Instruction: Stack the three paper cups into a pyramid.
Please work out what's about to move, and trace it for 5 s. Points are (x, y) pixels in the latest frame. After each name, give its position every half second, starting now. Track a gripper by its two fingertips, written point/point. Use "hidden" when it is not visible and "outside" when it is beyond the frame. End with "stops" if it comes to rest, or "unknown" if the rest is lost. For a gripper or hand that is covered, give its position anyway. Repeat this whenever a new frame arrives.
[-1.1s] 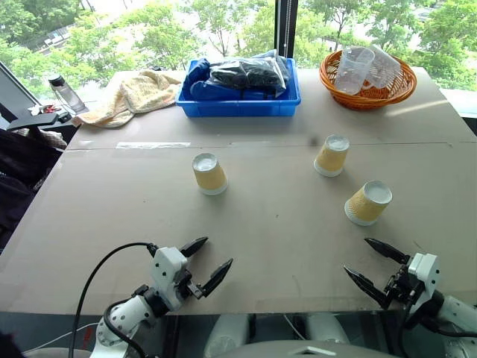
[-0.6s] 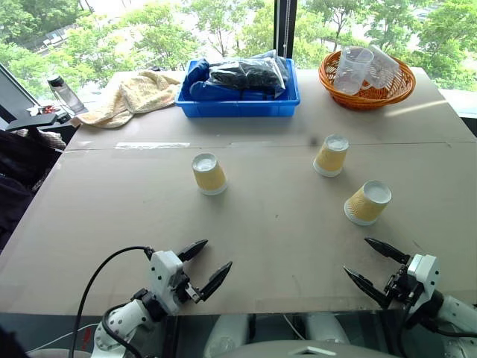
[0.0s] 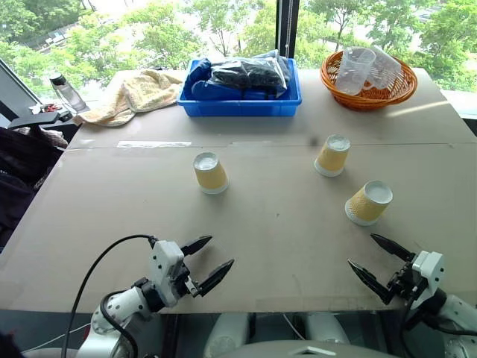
yellow paper cup: (367, 204) (363, 199) (350, 198) (327, 203) (284, 211) (261, 220) (263, 214) stops
yellow paper cup: (332, 156) (327, 154) (323, 153) (323, 153) (323, 153) (323, 153) (323, 152) (320, 148) (320, 154) (314, 188) (304, 211)
yellow paper cup: (210, 174) (205, 174) (201, 175) stops
left gripper: (212, 236)/(234, 260) (217, 209)/(226, 246) (215, 188)/(219, 230) (208, 183)/(213, 223) (201, 179)/(207, 217) (200, 179)/(206, 217) (202, 165)/(208, 203) (200, 166)/(206, 204) (199, 168)/(206, 206) (198, 173)/(205, 210) (198, 174)/(205, 212)
right gripper: (370, 234)/(347, 260) (382, 207)/(355, 224) (374, 188)/(346, 201) (341, 186)/(318, 202) (292, 187)/(272, 212) (274, 176)/(257, 209) (324, 119)/(295, 140) (332, 121)/(303, 133) (329, 132)/(303, 141) (310, 165)/(297, 183) (294, 187)/(285, 213)

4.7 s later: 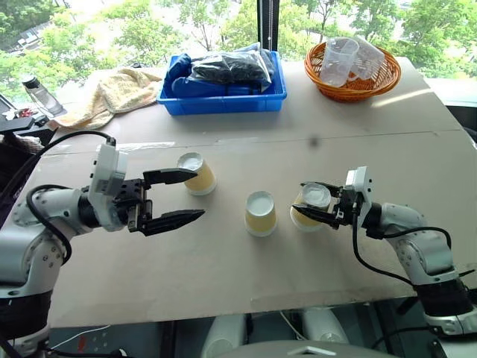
yellow paper cup: (310, 207) (300, 214) (298, 217) (301, 217) stops
yellow paper cup: (198, 174) (198, 174) (198, 174) (200, 172) (203, 171) (205, 171) (213, 160) (262, 172) (286, 185) (289, 190) (290, 190)
left gripper: (198, 174)/(205, 212) (198, 174)/(204, 212) (194, 175)/(201, 210) (178, 158)/(199, 178) (179, 147)/(207, 160) (193, 149)/(219, 163) (202, 139)/(226, 150) (266, 145)/(272, 167) (301, 158)/(296, 185) (305, 157)/(300, 191) (307, 138)/(302, 177)
right gripper: (300, 183)/(291, 206) (290, 189)/(281, 217) (302, 182)/(292, 217) (322, 168)/(310, 207) (330, 163)/(317, 201) (332, 163)/(318, 200) (333, 163)/(319, 200) (349, 168)/(336, 206) (358, 172)/(344, 211) (358, 175)/(344, 214) (358, 179)/(345, 219)

